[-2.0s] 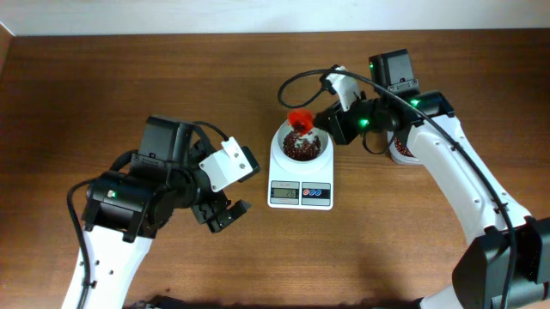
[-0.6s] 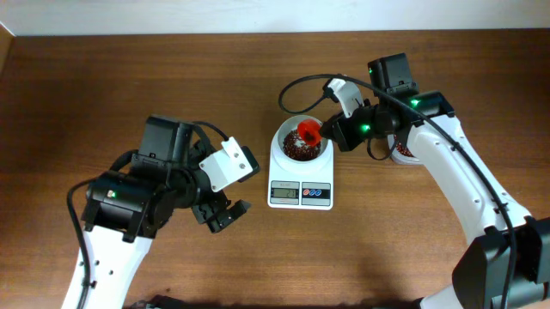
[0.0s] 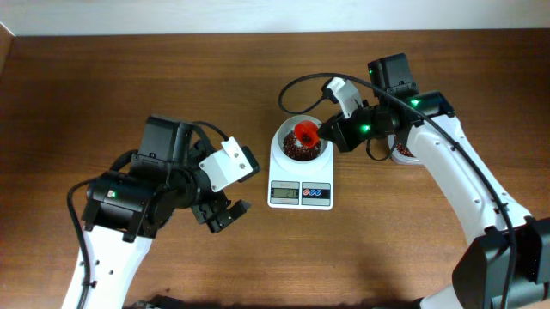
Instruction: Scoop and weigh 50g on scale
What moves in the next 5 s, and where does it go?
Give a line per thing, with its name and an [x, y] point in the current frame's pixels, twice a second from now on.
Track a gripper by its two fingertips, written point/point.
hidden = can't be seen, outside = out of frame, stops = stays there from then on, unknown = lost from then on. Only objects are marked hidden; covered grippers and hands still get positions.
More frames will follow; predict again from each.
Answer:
red scoop: [308, 132] [308, 132] [306, 131] [312, 128] [315, 123] [310, 124] [309, 127] [308, 128] [358, 98] hidden [442, 145]
robot's right gripper: [320, 132]/[320, 132] [320, 132]/[320, 132] [318, 131]/[318, 130] [323, 129]/[323, 128] [324, 125]/[324, 125] [320, 126]/[320, 126] [317, 128]/[317, 128] [316, 130]/[316, 130] [369, 101]/[369, 101] [432, 116]/[432, 116] [437, 133]/[437, 133]

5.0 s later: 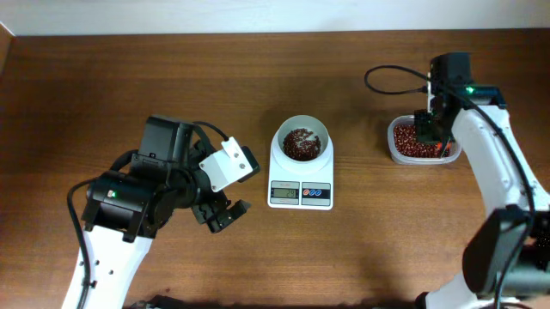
red scoop: [442, 145] [432, 144] [423, 143] [416, 142] [417, 139] [419, 136] [420, 134] [427, 131] [434, 128] [391, 125] [351, 127]
robot's right gripper: [437, 133]/[437, 133] [437, 132]/[438, 132] [424, 132]/[424, 132] [408, 132]/[408, 132] [415, 132]/[415, 132] [417, 132]/[418, 132] [426, 131]/[426, 132] [438, 132]/[438, 132] [448, 128]/[448, 128] [410, 122]/[410, 122] [357, 127]/[357, 127]

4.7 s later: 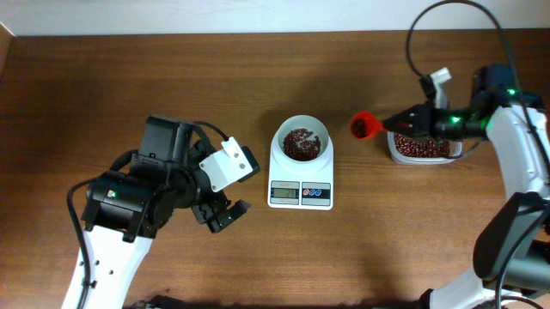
red scoop: [367, 125] [340, 128] [317, 129] [310, 125] [308, 123] [312, 116] [370, 90] [432, 129] [431, 139] [429, 149] [414, 142]
robot's right gripper: [385, 124]/[385, 124] [343, 128]/[343, 128] [323, 129]/[323, 129] [318, 126]/[319, 125] [315, 128]/[315, 128] [319, 123]/[319, 123] [372, 101]/[372, 101] [439, 127]/[440, 127] [445, 139]/[445, 139] [427, 142]/[427, 142] [418, 138]/[418, 138]

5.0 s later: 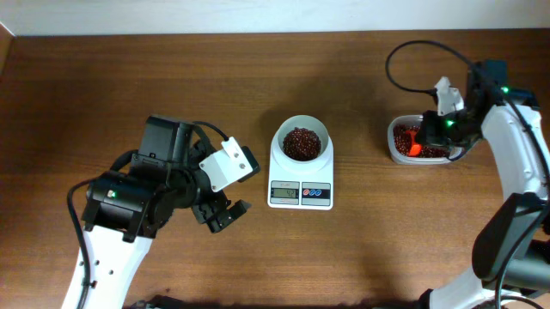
red scoop: [414, 142] [424, 141] [425, 139] [393, 133] [361, 128] [340, 128] [322, 129] [308, 130] [308, 127] stops
robot's right gripper: [418, 138]/[418, 138] [437, 138]/[437, 138] [446, 138]/[446, 138] [440, 128]/[440, 128] [385, 124]/[386, 124] [337, 125]/[338, 125] [317, 130]/[317, 130] [319, 127]/[319, 127] stops

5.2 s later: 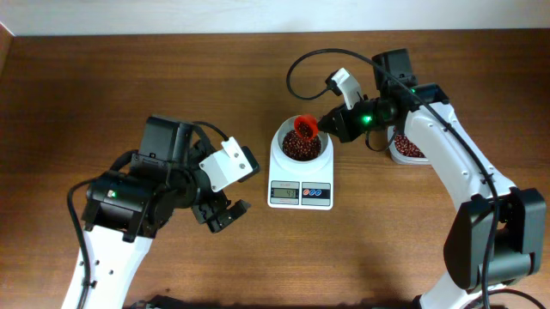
red scoop: [308, 126] [308, 127] [308, 130] [310, 129] [303, 129] [310, 129] [309, 128] [308, 128] [315, 125] [376, 123] [425, 130]
robot's right gripper: [320, 125]/[320, 125] [320, 126]/[320, 125] [320, 127]/[320, 127] [321, 127]/[321, 127] [317, 127]/[317, 127] [321, 127]/[321, 127] [321, 127]/[322, 127] [321, 127]/[321, 127] [329, 124]/[329, 124] [393, 119]/[393, 119] [444, 130]/[444, 130]

